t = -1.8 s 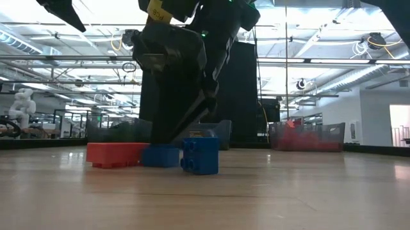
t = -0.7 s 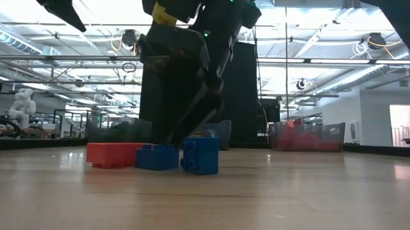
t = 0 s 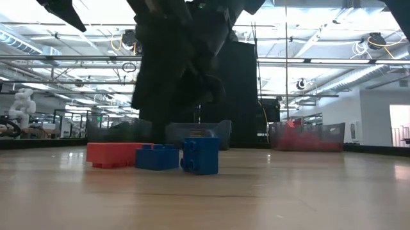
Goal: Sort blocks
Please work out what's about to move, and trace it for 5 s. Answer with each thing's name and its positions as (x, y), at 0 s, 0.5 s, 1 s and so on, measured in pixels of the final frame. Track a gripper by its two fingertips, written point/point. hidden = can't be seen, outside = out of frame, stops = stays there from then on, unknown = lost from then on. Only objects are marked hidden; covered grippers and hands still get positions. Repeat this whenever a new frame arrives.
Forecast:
blue block: (157, 158) (157, 158) (157, 158) (157, 158) (157, 158) (158, 157) (160, 157) (169, 147) (181, 106) (187, 99) (193, 106)
robot's right gripper: (136, 120)/(159, 134) (145, 131)/(171, 143) (141, 135)/(170, 147) (133, 154)/(164, 164) (144, 161)/(170, 166) (144, 167)/(163, 170) (149, 168)/(161, 171) (165, 161)/(175, 163) (169, 110)/(177, 116) (178, 104)/(184, 108) (186, 110)/(192, 112)

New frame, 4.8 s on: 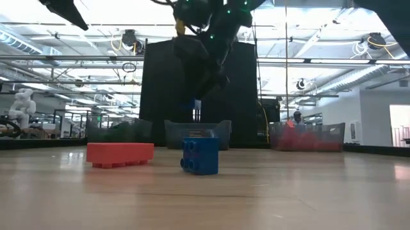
blue block: (190, 104) (198, 108) (206, 113) (213, 117) (221, 121) (222, 126) (221, 129) hidden hidden hidden hidden
robot's right gripper: (183, 108)/(189, 111) (192, 113)/(197, 114) (203, 116)/(206, 117) (211, 117)/(214, 118) (217, 118)/(220, 118) (217, 127)/(220, 128) (217, 128)/(221, 129) (217, 128)/(222, 129) (208, 105)/(213, 106) (203, 89)/(207, 91) (195, 86)/(199, 89)

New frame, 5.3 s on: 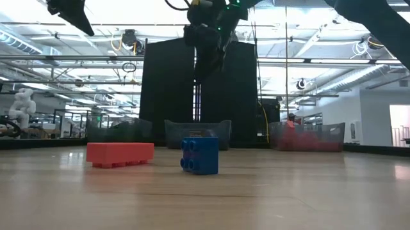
robot's right gripper: (195, 84)/(197, 88) (209, 80)/(210, 86) (215, 68)/(214, 76) (195, 47)/(194, 59) (206, 40)/(201, 54) (218, 75)/(205, 83) (211, 71)/(196, 78) (205, 109)/(187, 113) (198, 111)/(180, 115) (195, 127)/(177, 130) (188, 142)/(172, 141)

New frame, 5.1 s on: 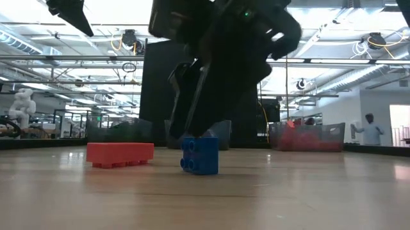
blue block: (200, 156) (200, 156) (202, 157) (201, 156) (199, 155) (218, 148) (215, 108) (206, 79) (199, 60) (200, 66) (199, 76)
robot's right gripper: (189, 148)/(173, 147) (193, 161)/(179, 161) (199, 165)/(187, 164) (197, 175)/(189, 173) (199, 175)/(191, 173) (213, 160)/(204, 160) (212, 124)/(205, 125) (198, 83)/(196, 85) (195, 69)/(194, 71) (195, 75)/(194, 76) (197, 85)/(197, 84)

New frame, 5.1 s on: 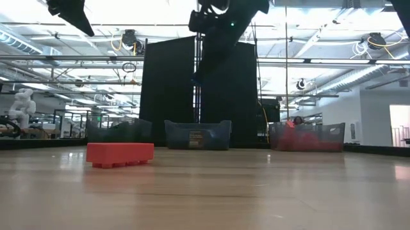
blue block: (199, 78) (202, 81) (204, 85) (207, 91) (209, 97) (208, 108) (207, 119) (206, 123) (206, 124) hidden hidden
robot's right gripper: (196, 85)/(197, 84) (194, 83)/(196, 83) (202, 87)/(205, 87) (204, 93)/(208, 93) (203, 94)/(207, 94) (204, 108)/(208, 107) (203, 120)/(207, 120) (202, 125)/(207, 126) stops

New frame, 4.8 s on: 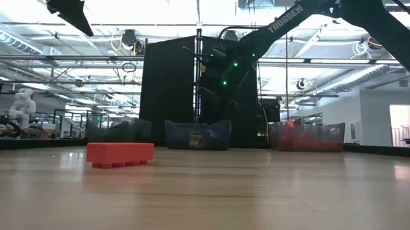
robot's right gripper: (199, 124)/(208, 125) (198, 121)/(207, 121) (196, 96)/(205, 98) (197, 84)/(205, 86) (195, 83)/(204, 86) (187, 80)/(194, 83) (174, 70)/(181, 75) (158, 49)/(165, 59) (145, 20)/(151, 37) outside/(141, 13) (118, 19)/(126, 40)

